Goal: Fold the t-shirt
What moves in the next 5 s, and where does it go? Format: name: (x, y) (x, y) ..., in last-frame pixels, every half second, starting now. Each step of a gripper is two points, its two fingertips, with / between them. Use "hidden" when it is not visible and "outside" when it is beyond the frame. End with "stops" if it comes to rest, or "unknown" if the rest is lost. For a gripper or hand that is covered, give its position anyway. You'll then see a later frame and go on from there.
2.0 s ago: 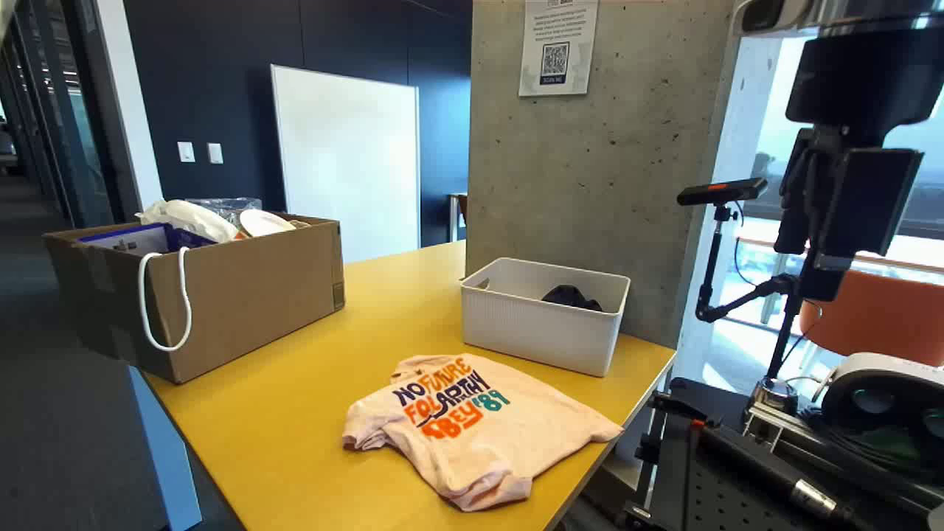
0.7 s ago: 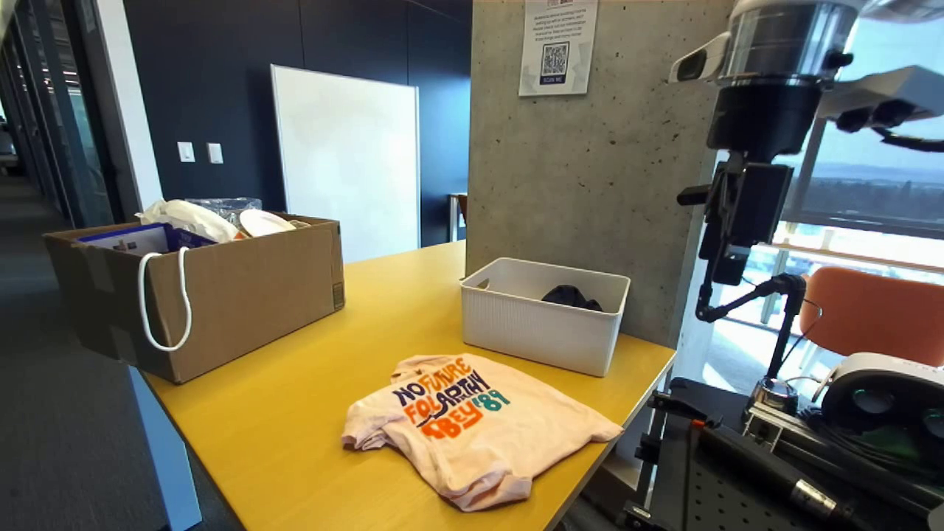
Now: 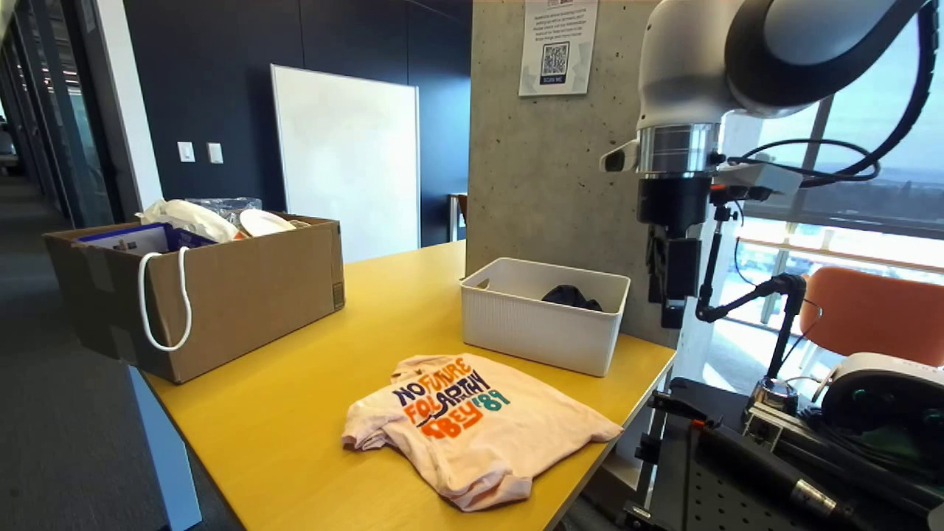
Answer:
pink printed t-shirt: (474, 425) (474, 425) (474, 425) (474, 425) (474, 425) (474, 425) (474, 425) (474, 425) (474, 429) (476, 443) (478, 443)
gripper: (658, 301)/(671, 325) (602, 316)/(614, 340) (552, 363)/(564, 395) (528, 417)/(541, 459) (500, 427)/(513, 474) (475, 434)/(484, 484) (470, 457)/(478, 504) (475, 479)/(477, 496) (477, 490)/(478, 492) (456, 488)/(457, 490) (460, 464)/(460, 466)

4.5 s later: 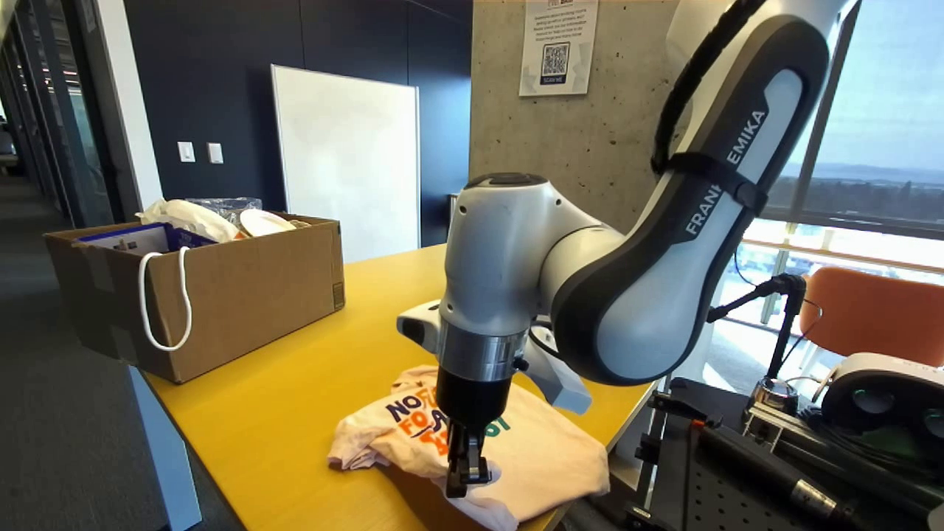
pink printed t-shirt: (476, 444) (478, 443) (479, 441) (476, 430) stops
gripper: (455, 488)/(455, 490) (463, 460)/(463, 462) (504, 400)/(504, 401) (505, 352)/(505, 353) (491, 351)/(491, 352) (493, 353)/(492, 362) (504, 340)/(500, 367) (544, 316)/(538, 347) (548, 317)/(543, 349) (578, 353)/(572, 391) (607, 400)/(604, 446)

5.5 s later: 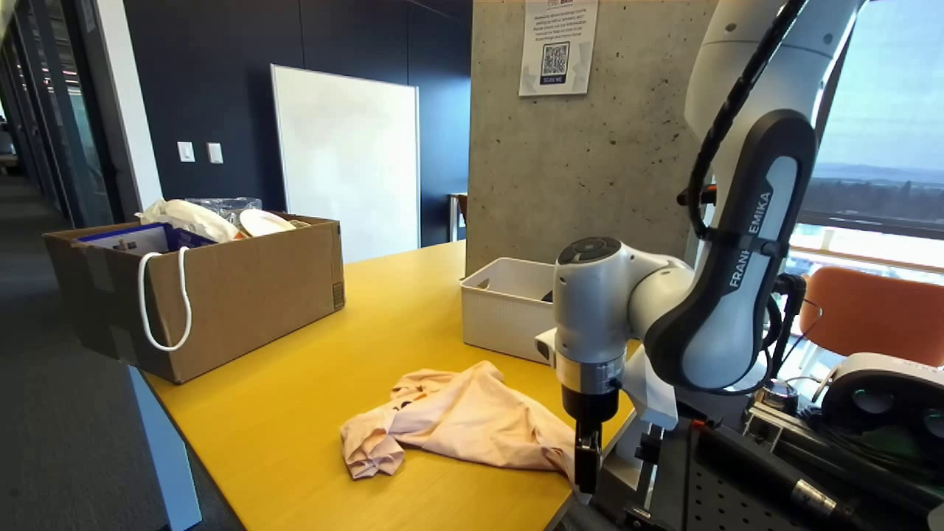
gripper: (591, 438)/(588, 486) (579, 471)/(576, 518) (609, 500)/(608, 518) (623, 465)/(622, 472) (601, 447)/(597, 482) (580, 445)/(575, 498) (576, 459)/(572, 515) (584, 468)/(582, 518) (585, 479)/(584, 497) (598, 468)/(597, 472) (575, 392)/(574, 395)

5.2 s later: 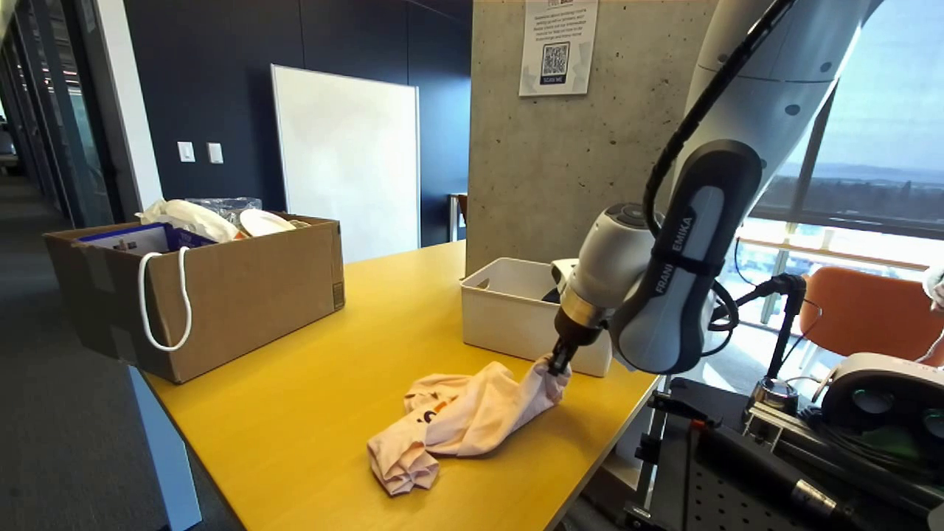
pink printed t-shirt: (460, 419) (451, 409) (442, 414) (438, 422) (437, 423) (437, 423) (437, 423) (436, 424) (435, 425) (430, 424) (441, 423)
gripper: (553, 370)/(552, 373) (502, 324)/(501, 327) (453, 337)/(452, 340) (435, 377)/(434, 380) (436, 366)/(427, 385) (464, 350)/(443, 382) (484, 346)/(456, 367) (463, 361)/(432, 381) (449, 400)/(418, 422) (444, 414)/(420, 432) (443, 424)/(437, 429)

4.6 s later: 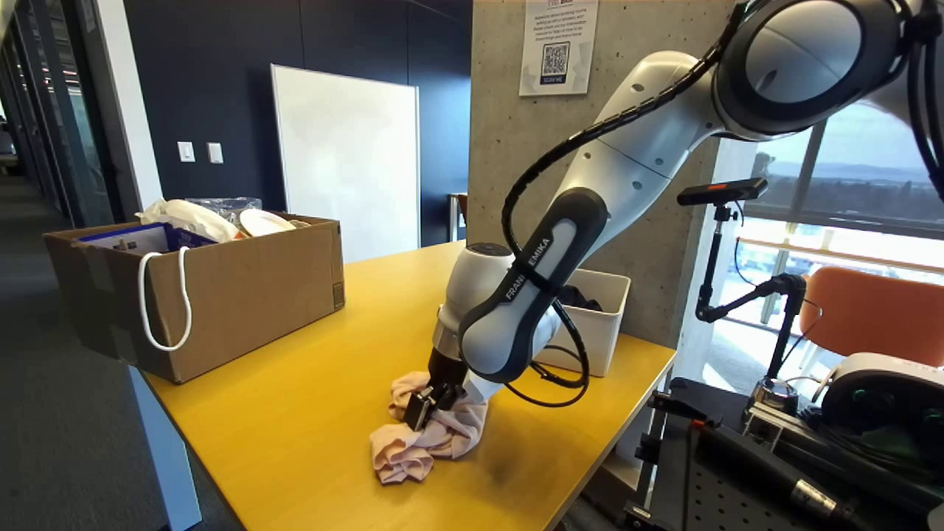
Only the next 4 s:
pink printed t-shirt: (429, 423) (445, 421) (490, 380) (530, 324) (567, 295) (587, 301) (592, 299) (591, 304) (588, 307)
gripper: (442, 417)/(421, 432) (450, 423)/(446, 426) (497, 381)/(497, 381) (531, 307)/(531, 307) (580, 275)/(580, 275) (599, 304)/(599, 304) (614, 297)/(605, 299) (610, 270)/(586, 276) (572, 257)/(545, 264)

